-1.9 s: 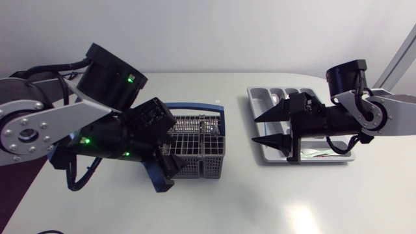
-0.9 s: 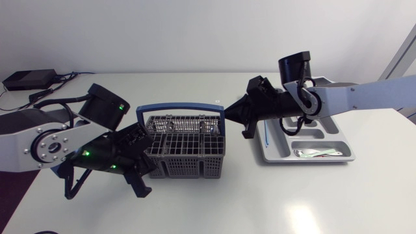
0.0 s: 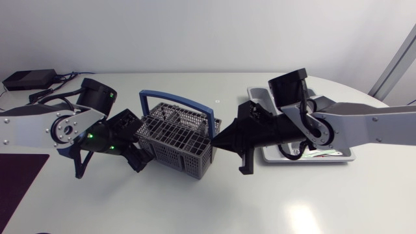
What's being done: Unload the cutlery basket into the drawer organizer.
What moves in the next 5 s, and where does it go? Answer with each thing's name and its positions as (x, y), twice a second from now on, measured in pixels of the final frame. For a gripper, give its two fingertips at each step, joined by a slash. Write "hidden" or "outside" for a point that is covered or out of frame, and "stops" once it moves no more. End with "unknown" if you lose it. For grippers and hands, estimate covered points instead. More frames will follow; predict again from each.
gray cutlery basket with blue handle: (178, 136) (177, 136) (178, 137) (182, 140) (180, 142) (183, 142) (183, 142) (183, 142) (187, 149) stops
small metal spoon: (206, 140) (206, 140) (206, 142) hidden hidden hidden hidden hidden hidden hidden (159, 148)
robot's left gripper: (138, 145)/(154, 164) (132, 143)/(147, 160) (136, 152)/(137, 153) (146, 138)/(146, 138) (162, 118)/(162, 118) (150, 115)/(150, 115) (142, 153)/(142, 153) (149, 164)/(149, 164) (150, 165)/(150, 165) (151, 146)/(151, 146) (145, 134)/(145, 134)
robot's right gripper: (211, 145)/(212, 142) (227, 117)/(228, 115) (215, 119)/(215, 117) (215, 143)/(216, 142) (204, 170)/(204, 167) (227, 142)/(227, 140) (226, 114)/(227, 113) (213, 107)/(214, 106) (219, 121)/(219, 119) (228, 139)/(228, 137) (232, 127)/(237, 115)

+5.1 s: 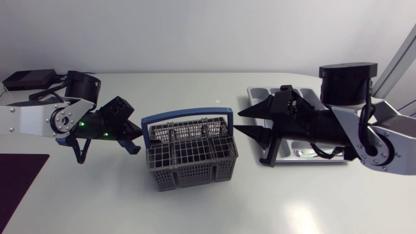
robot's left gripper: (145, 137)/(145, 137) (142, 139)/(143, 141) (142, 142)/(145, 146) (142, 141)/(145, 145) (142, 143)/(145, 146) (142, 142)/(145, 146) (141, 140)/(146, 146) (137, 137)/(148, 151) (134, 134)/(149, 153) stops
robot's right gripper: (233, 128)/(238, 115) (205, 154)/(209, 136) (166, 152)/(169, 135) (157, 148)/(159, 135) (155, 143)/(157, 134) (153, 142)/(154, 139) (154, 140)/(154, 139) (158, 137)/(158, 137) (161, 134)/(161, 134) (164, 137)/(164, 137) (168, 134)/(168, 134)

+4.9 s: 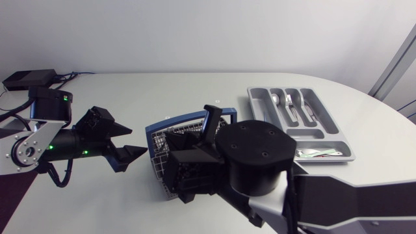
small metal spoon: (162, 143) (168, 140) (209, 149) (249, 149) (277, 149) (301, 149) (311, 149) (311, 141) (319, 134) (312, 121) (303, 91)
robot's left gripper: (133, 135)/(148, 155) (133, 135)/(148, 155) (131, 133)/(147, 153) (130, 133)/(146, 153) (125, 132)/(142, 151) (126, 132)/(142, 151) (126, 134)/(142, 153) (130, 138)/(146, 155) (132, 134)/(148, 150) (170, 36)/(190, 56) (245, 80)/(262, 97)
robot's right gripper: (166, 134)/(166, 134) (174, 129)/(174, 129) (217, 140)/(217, 140) (258, 139)/(258, 139) (285, 130)/(285, 130) (304, 140)/(304, 140) (309, 138)/(309, 138) (307, 131)/(307, 131) (315, 124)/(315, 124) (309, 110)/(309, 110) (312, 73)/(312, 73)

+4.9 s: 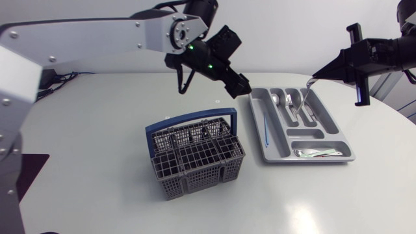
small metal spoon: (305, 97) (294, 69) (287, 74) (283, 78) (282, 80) (282, 82) (281, 82) (281, 79) (280, 77) (281, 82) (280, 81)
robot's left gripper: (236, 80)/(252, 97) (271, 76)/(289, 92) (274, 88)/(286, 99) (270, 86)/(278, 93) (274, 86)/(279, 91) (283, 87)/(284, 88) (285, 91)/(285, 91) (284, 85)/(284, 85) (283, 86)/(283, 86) stops
robot's right gripper: (311, 79)/(311, 79) (303, 52)/(303, 52) (292, 62)/(292, 62) (291, 61)/(291, 61) (291, 62)/(291, 62) (291, 62)/(291, 62) (295, 64)/(296, 56) (299, 55)/(309, 35) (298, 57)/(310, 37) (298, 47)/(312, 25) (307, 72)/(322, 51)

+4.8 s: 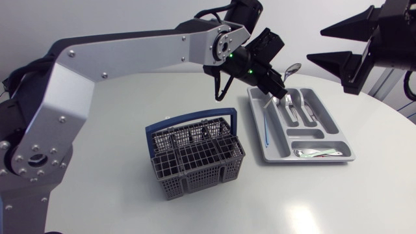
small metal spoon: (281, 84) (277, 75) (272, 66) (270, 65) (269, 68) (269, 68) (270, 65) (268, 68) (276, 75) (292, 92) (308, 115)
robot's left gripper: (282, 92)/(282, 92) (274, 76)/(274, 76) (274, 67)/(274, 67) (273, 72)/(273, 72) (272, 74)/(272, 74) (272, 74)/(272, 74) (273, 72)/(273, 72) (271, 70)/(277, 70) (254, 55)/(281, 51) (232, 35)/(259, 32) (210, 48)/(234, 54)
robot's right gripper: (304, 59)/(318, 35) (306, 76)/(321, 64) (282, 80)/(294, 78) (268, 74)/(278, 76) (266, 76)/(274, 78) (264, 77)/(271, 78) (264, 75)/(266, 75) (263, 75)/(264, 75) (269, 84)/(269, 84) (297, 100)/(297, 100) (320, 119)/(320, 119)

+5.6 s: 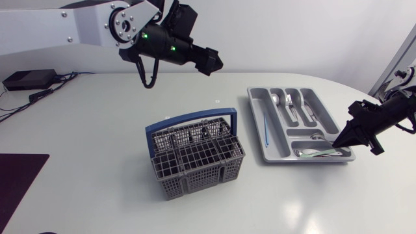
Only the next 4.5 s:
gray cutlery basket with blue handle: (195, 153) (195, 153) (195, 153) (195, 153) (195, 153) (194, 153) (188, 149) (187, 144) stops
small metal spoon: (327, 142) (322, 150) (317, 155) (317, 155) (317, 155) hidden hidden hidden hidden hidden
robot's left gripper: (201, 61)/(223, 71) (197, 58)/(219, 68) (196, 52)/(219, 63) (174, 48)/(199, 62) (149, 113)/(157, 122) (168, 197)/(168, 198) (167, 179)/(167, 179) (166, 175)/(166, 175) (166, 173)/(166, 173) (168, 169)/(168, 169)
robot's right gripper: (332, 148)/(332, 148) (325, 155)/(325, 155) (328, 146)/(324, 128) (332, 125)/(341, 102) (279, 134)/(281, 128) (246, 149)/(246, 149) (236, 155)/(236, 155) (239, 158)/(239, 158) (222, 168)/(222, 168) (216, 169)/(216, 169)

